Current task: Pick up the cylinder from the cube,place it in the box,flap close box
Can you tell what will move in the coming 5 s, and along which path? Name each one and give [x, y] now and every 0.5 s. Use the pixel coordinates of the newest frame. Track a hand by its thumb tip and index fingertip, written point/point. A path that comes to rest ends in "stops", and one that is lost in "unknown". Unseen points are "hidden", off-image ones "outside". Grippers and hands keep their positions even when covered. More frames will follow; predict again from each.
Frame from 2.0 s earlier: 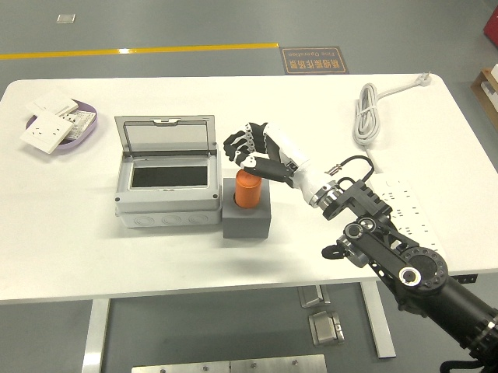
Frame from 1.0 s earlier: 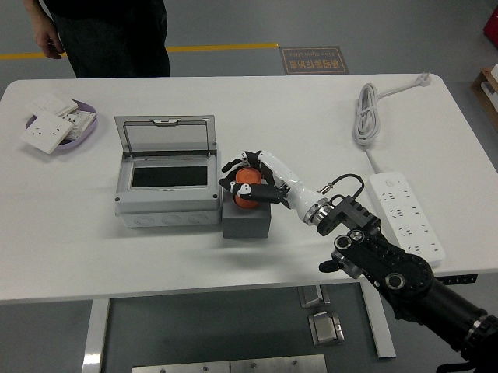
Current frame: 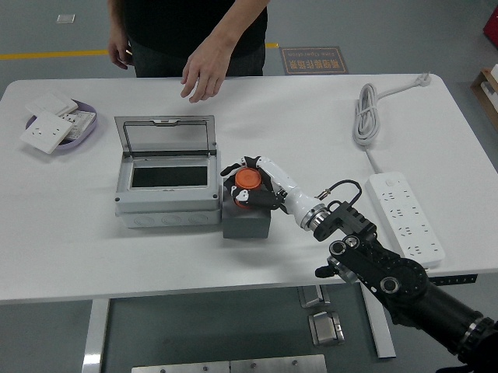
orange cylinder: [247, 188] [241, 186] [211, 180] [189, 179] [190, 179] [190, 184] [193, 194] [191, 198] [197, 201] [197, 203] [164, 206]
grey box with transparent flap: [168, 174] [168, 174] [168, 175] [167, 181] [169, 193] [172, 199] [174, 203] stops
grey cube with round recess: [247, 207] [247, 210] [247, 210] [247, 216] [250, 228] [253, 236] [256, 240] stops
white table: [237, 183] [237, 183] [237, 183] [237, 188] [239, 199] [242, 205] [244, 209] stops
black and white robot hand: [226, 184]/[221, 175] [220, 179]/[215, 174] [190, 179]/[181, 171] [168, 189]/[158, 182] [169, 190]/[160, 185] [168, 196]/[159, 192] [170, 207]/[161, 202] [166, 209]/[147, 187] [142, 214]/[128, 183] [120, 181]/[104, 141] [133, 160]/[120, 121]
human hand on the left: [124, 60]/[127, 68] [124, 67]/[128, 69] [97, 88]/[114, 79] [81, 94]/[104, 91] [79, 102]/[102, 97] [83, 105]/[106, 100] [88, 106]/[109, 102] [88, 106]/[109, 102] [72, 92]/[82, 93] [65, 67]/[73, 72] [77, 61]/[86, 68]
human hand on the right: [184, 82]/[183, 96] [188, 123]/[204, 128] [270, 87]/[275, 87] [324, 93]/[300, 87] [326, 100]/[303, 92] [332, 105]/[308, 97] [338, 110]/[313, 100] [324, 105]/[303, 95] [189, 92]/[195, 101] [209, 168]/[213, 183] [244, 185]/[243, 195]

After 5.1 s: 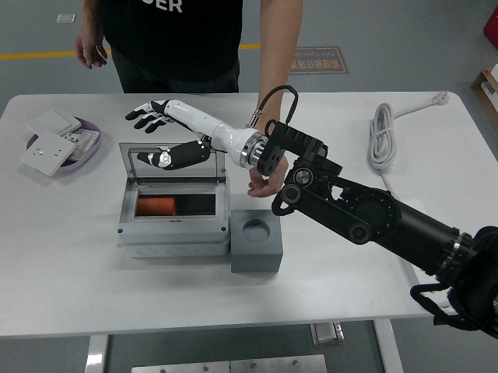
black and white robot hand: [137, 156]/[125, 118] [160, 149]/[153, 116] [174, 162]/[167, 128] [173, 181]/[162, 147] [173, 195]/[156, 159] [194, 176]/[183, 141] [264, 125]/[265, 93] [311, 116]/[318, 85] [311, 122]/[323, 85] [280, 139]/[284, 105] [253, 143]/[250, 118]
human hand on the left: [81, 61]/[89, 68] [142, 146]/[121, 183] [148, 155]/[124, 183] [146, 154]/[124, 183] [128, 124]/[112, 152] [93, 60]/[88, 85] outside outside outside outside outside
human hand on the right: [252, 186]/[250, 194] [204, 148]/[230, 184] [208, 148]/[231, 183] [209, 154]/[233, 175] [183, 132]/[199, 145] [133, 90]/[136, 100] outside outside outside outside outside

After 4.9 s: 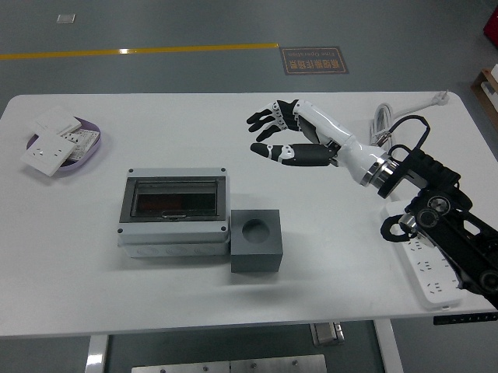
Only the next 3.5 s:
black and white robot hand: [251, 147]/[247, 121] [261, 130]/[265, 107] [265, 144]/[273, 120] [267, 125]/[280, 113] [263, 100]/[269, 93] [282, 99]/[275, 93] [293, 91]/[282, 86] [296, 90]/[283, 89]

